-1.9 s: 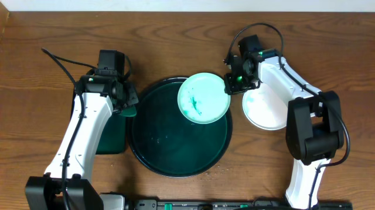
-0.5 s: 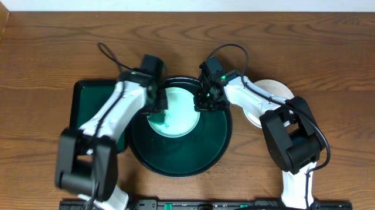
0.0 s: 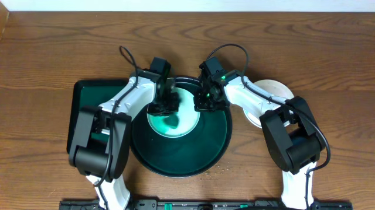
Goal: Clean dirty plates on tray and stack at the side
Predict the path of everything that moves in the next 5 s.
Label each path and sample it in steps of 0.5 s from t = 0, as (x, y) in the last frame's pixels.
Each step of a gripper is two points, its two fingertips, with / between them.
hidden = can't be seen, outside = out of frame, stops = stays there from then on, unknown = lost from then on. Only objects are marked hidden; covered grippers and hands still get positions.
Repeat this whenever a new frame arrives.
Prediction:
green sponge: (169, 118) (170, 109) (164, 114) (176, 112) (165, 116) (172, 115) (169, 112) (175, 117) (176, 116) (164, 111) (152, 106)
robot's left gripper: (174, 114)/(175, 114) (167, 105)/(168, 105) (161, 117)/(163, 117) (182, 106)/(183, 106) (149, 112)/(151, 112) (182, 116)/(183, 116) (163, 106)/(165, 106) (172, 118)/(173, 117) (181, 107)/(182, 107) (152, 112)/(153, 112) (154, 104)/(156, 104)

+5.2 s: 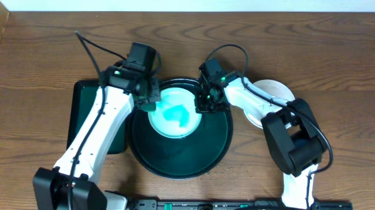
mint green plate: (175, 113) (194, 99) (204, 88) (202, 90) (208, 92) (254, 91) (271, 104) stops
green sponge: (148, 104) (137, 100) (138, 99) (138, 99) (138, 99) (138, 99) (138, 99) (117, 104) (104, 117) (107, 121) (106, 117)
robot's left gripper: (144, 95)/(146, 95) (132, 92)/(134, 92) (133, 90)/(134, 90) (133, 90)/(134, 90) (133, 90)/(134, 90) (133, 91)/(134, 90) (133, 91)/(134, 90) (114, 96)/(116, 96) (101, 110)/(104, 109) (99, 119)/(116, 113) (87, 96)/(108, 88)
robot's right gripper: (200, 111)/(200, 111) (219, 90)/(219, 90) (219, 85)/(219, 85) (222, 82)/(222, 82) (224, 83)/(224, 83) (284, 88)/(284, 88) (298, 113)/(298, 113) (286, 85)/(299, 91) (264, 83)/(279, 86) (265, 84)/(280, 87) (269, 90)/(295, 95)

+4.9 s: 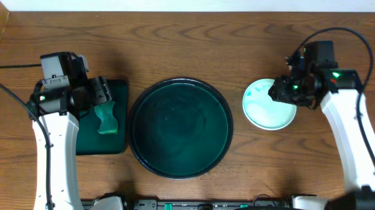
robot's left gripper: (87, 96)/(108, 88) (87, 96)/(108, 88) (87, 96)/(108, 88) (87, 97)/(108, 88) (87, 96)/(108, 88) (87, 96)/(108, 88) (87, 97)/(108, 88) (86, 95)/(108, 87) (94, 98)/(116, 94) (97, 119)/(119, 115) (97, 123)/(119, 118)
robot's right gripper: (270, 92)/(283, 95) (284, 95)/(319, 98) (300, 97)/(339, 101) (290, 105)/(325, 108) (278, 119)/(308, 121) stops

